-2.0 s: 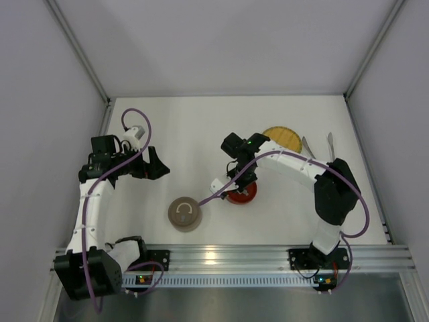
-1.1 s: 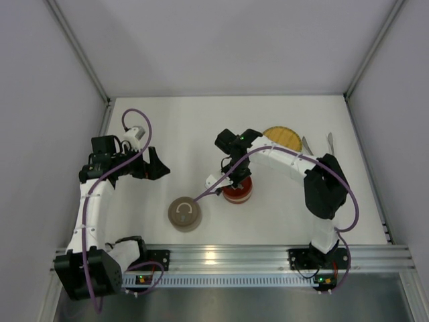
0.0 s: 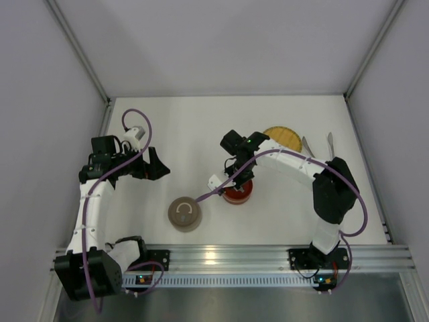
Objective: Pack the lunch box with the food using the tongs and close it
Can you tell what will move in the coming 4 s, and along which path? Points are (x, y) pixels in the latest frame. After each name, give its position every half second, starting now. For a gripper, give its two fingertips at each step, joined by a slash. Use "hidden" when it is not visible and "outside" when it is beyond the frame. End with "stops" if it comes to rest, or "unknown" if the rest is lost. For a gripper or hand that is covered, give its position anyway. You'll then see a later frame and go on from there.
red round lid: (237, 187) (236, 187) (235, 187) (230, 197) (225, 208) (225, 214) (225, 212) (232, 199) (233, 199)
red round lunch box: (237, 191) (236, 190) (235, 190) (230, 201) (225, 212) (225, 217) (226, 215) (232, 203) (233, 203)
robot's right gripper: (238, 183)/(238, 183) (238, 184)/(238, 184) (236, 184)/(236, 183) (233, 192)/(233, 192) (223, 208)/(223, 208) (225, 215)/(224, 211) (226, 221)/(225, 209) (233, 204)/(236, 184) (241, 180)/(249, 164)

